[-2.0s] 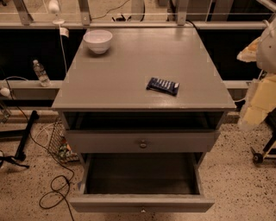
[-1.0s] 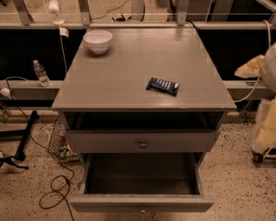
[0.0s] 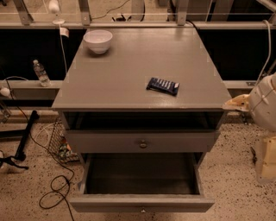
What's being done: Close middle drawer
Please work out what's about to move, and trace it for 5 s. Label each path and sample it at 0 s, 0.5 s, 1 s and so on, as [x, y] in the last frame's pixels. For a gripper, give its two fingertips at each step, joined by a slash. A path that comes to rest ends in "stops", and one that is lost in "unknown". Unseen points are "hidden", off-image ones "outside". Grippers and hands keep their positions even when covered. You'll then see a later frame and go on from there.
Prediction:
robot gripper: [223, 107]/[263, 181] [214, 112]/[259, 183] [204, 129]/[254, 191] [198, 146]/[249, 202] [194, 157]/[244, 208] [191, 164]/[242, 213] [188, 180]/[238, 219] [187, 185]/[237, 219] [186, 190]/[237, 219] [185, 196]/[235, 219] [182, 203]/[231, 219]

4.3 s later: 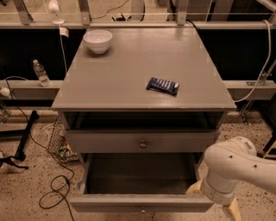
robot gripper: [186, 193]/[236, 219] [183, 200]/[232, 219] [179, 208]/[228, 219] [176, 214]/[223, 219] [171, 218]/[216, 219] [167, 219]/[209, 219] [171, 219]/[199, 219] [177, 219]/[188, 219] [177, 219]/[183, 219] [174, 217]/[179, 219] [173, 217]/[177, 219]

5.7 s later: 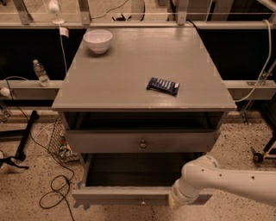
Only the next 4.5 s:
grey wooden drawer with round knob: [142, 175] [142, 170] [141, 166] [141, 165] [141, 163] [141, 161] [141, 158] [141, 155] stops
robot gripper: [170, 206]/[174, 209] [169, 196]/[173, 200] [168, 185]/[170, 189] [168, 185]/[170, 190] [169, 183]/[172, 187] [172, 179]/[174, 183] [174, 174]/[176, 180] [172, 170]/[175, 175] [169, 169]/[171, 174] [170, 174]/[173, 179]

